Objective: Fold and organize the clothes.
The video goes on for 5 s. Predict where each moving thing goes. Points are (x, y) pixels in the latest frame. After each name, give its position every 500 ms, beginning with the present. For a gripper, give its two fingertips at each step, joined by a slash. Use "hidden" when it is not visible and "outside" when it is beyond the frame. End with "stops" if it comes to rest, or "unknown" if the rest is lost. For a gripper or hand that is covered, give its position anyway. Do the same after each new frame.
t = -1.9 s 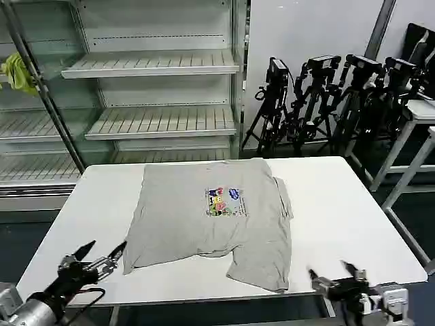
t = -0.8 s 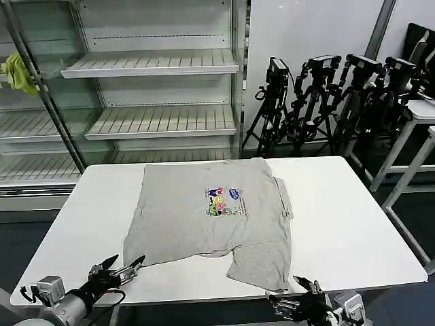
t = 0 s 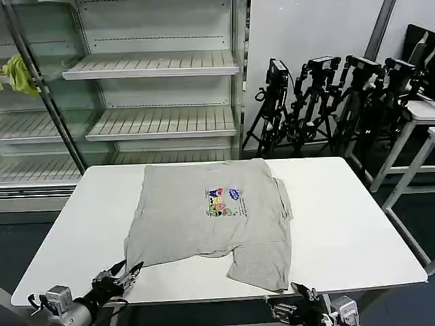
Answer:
gray printed T-shirt: (211, 217) (212, 218) (212, 219) (212, 222) (211, 225) (208, 230) (207, 223) (207, 216) (207, 209) (207, 206) (206, 205)
robot's left gripper: (130, 265)/(141, 266) (138, 274)/(140, 274) (137, 276)/(139, 277) (135, 278)/(136, 279) (123, 286)/(124, 287) (114, 285)/(116, 285) (113, 262)/(114, 262) (119, 236)/(120, 237) (127, 222)/(128, 222) (124, 212)/(125, 213) (114, 211)/(135, 215)
robot's right gripper: (267, 295)/(290, 284) (271, 292)/(280, 289) (275, 292)/(275, 292) (278, 293)/(278, 293) (289, 293)/(289, 293) (298, 282)/(298, 282) (290, 247)/(290, 247) (299, 226)/(299, 226) (294, 209)/(294, 209) (276, 194)/(276, 194) (257, 192)/(276, 180)

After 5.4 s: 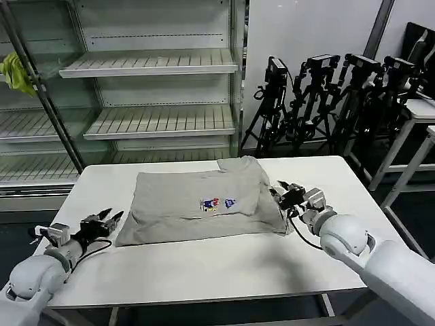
gray printed T-shirt: (205, 204) (205, 204) (205, 204) (205, 204) (205, 205) (205, 206) (205, 208) (204, 219) (204, 231) (205, 237) (205, 240)
robot's left gripper: (106, 206)/(127, 211) (102, 218)/(124, 222) (116, 227)/(137, 231) (119, 231)/(140, 235) (128, 235)/(132, 236) (127, 238)/(129, 238) (124, 240)/(126, 240) (116, 251)/(118, 251) (111, 270)/(113, 270) (110, 282)/(112, 283) (99, 282)/(124, 291)
robot's right gripper: (269, 190)/(288, 178) (280, 211)/(300, 199) (277, 224)/(298, 212) (273, 232)/(284, 226) (276, 232)/(276, 232) (276, 233)/(276, 233) (281, 233)/(281, 233) (290, 239)/(290, 239) (293, 258)/(293, 258) (295, 273)/(295, 273) (288, 283)/(305, 263)

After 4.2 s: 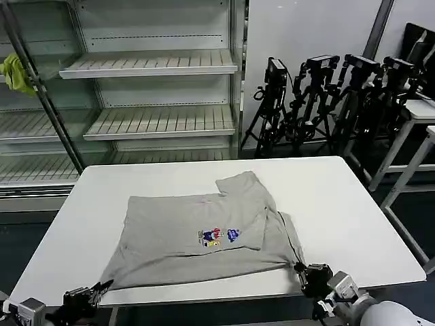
robot's left gripper: (111, 276)/(113, 277) (102, 280)/(123, 288) (100, 283)/(125, 292) (103, 275)/(129, 285) (102, 232)/(129, 241) (91, 197)/(116, 202) (96, 190)/(118, 193) (108, 192)/(128, 194) (120, 196)/(140, 199) (130, 197)/(140, 199) (133, 199)/(137, 200)
robot's right gripper: (293, 265)/(293, 265) (287, 285)/(305, 264) (287, 284)/(304, 263) (280, 273)/(299, 253) (273, 232)/(296, 216) (280, 194)/(302, 184) (269, 172)/(289, 167) (251, 171)/(270, 168) (248, 174)/(266, 171) (246, 178)/(261, 175) (253, 179)/(254, 179)

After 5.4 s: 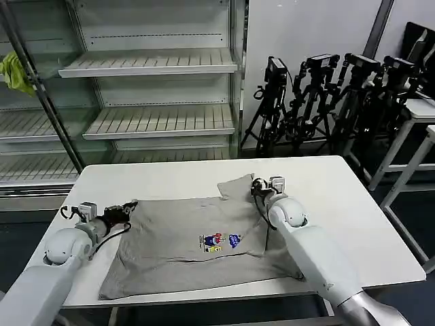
gray printed T-shirt: (205, 242) (205, 242) (205, 242) (205, 243) (205, 243) (205, 243) (205, 242) (205, 242) (206, 243) (206, 249) (206, 252)
robot's left gripper: (134, 201)/(137, 201) (135, 201)/(136, 201) (136, 201)/(137, 201) (134, 202)/(135, 203) (134, 203)/(136, 204) (135, 199)/(137, 200) (129, 196)/(131, 196) (127, 197)/(129, 197) (129, 204)/(131, 204) (123, 212)/(125, 213) (120, 219)/(122, 219)
robot's right gripper: (254, 179)/(254, 179) (255, 177)/(255, 177) (246, 178)/(264, 175) (250, 177)/(253, 177) (253, 178)/(253, 178) (255, 175)/(255, 175) (252, 174)/(252, 174) (263, 174)/(263, 174) (277, 176)/(277, 176) (274, 192)/(274, 192) (275, 202)/(275, 202)

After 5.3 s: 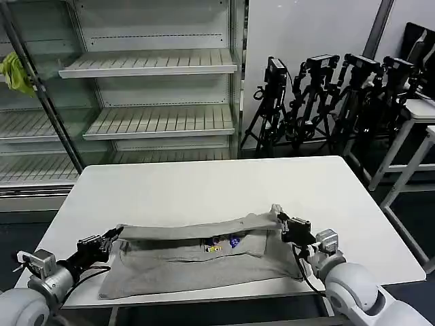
robot's left gripper: (120, 224)/(122, 225) (118, 233)/(120, 234) (117, 239)/(119, 240) (119, 249)/(121, 249) (108, 249)/(130, 258) (104, 246)/(127, 255) (95, 240)/(119, 248) (100, 247)/(123, 249) (108, 256)/(130, 256) (122, 259)/(128, 259) (126, 260)/(128, 260)
robot's right gripper: (277, 211)/(277, 211) (279, 220)/(279, 220) (281, 224)/(281, 224) (282, 230)/(282, 230) (273, 243)/(294, 229) (278, 243)/(299, 228) (286, 219)/(309, 205) (287, 192)/(313, 177) (283, 190)/(310, 175) (282, 190)/(310, 176) (282, 193)/(310, 179)

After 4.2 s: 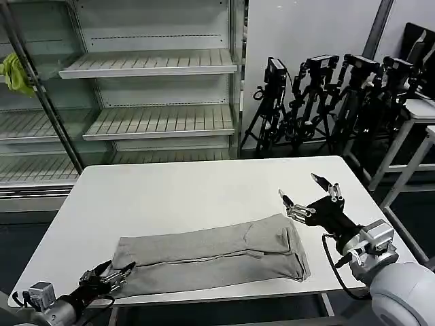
gray printed T-shirt: (207, 259) (206, 259) (204, 259) (190, 259) (157, 258) (133, 256) (151, 254) (169, 253) (176, 254) stops
robot's left gripper: (111, 259)/(133, 259) (125, 261)/(127, 261) (125, 259)/(126, 259) (115, 257)/(117, 257) (79, 249)/(81, 249) (46, 233)/(48, 233) (97, 220)/(99, 220) (154, 217)/(155, 217) (185, 227)/(187, 227) (186, 229)/(207, 236) (187, 228)/(209, 236)
robot's right gripper: (282, 189)/(310, 175) (283, 192)/(311, 177) (282, 193)/(310, 179) (279, 190)/(308, 176) (274, 188)/(302, 175) (270, 186)/(298, 174) (293, 174)/(320, 163) (304, 172)/(331, 161) (311, 171)/(339, 160) (314, 175)/(342, 165) (314, 179)/(343, 170)

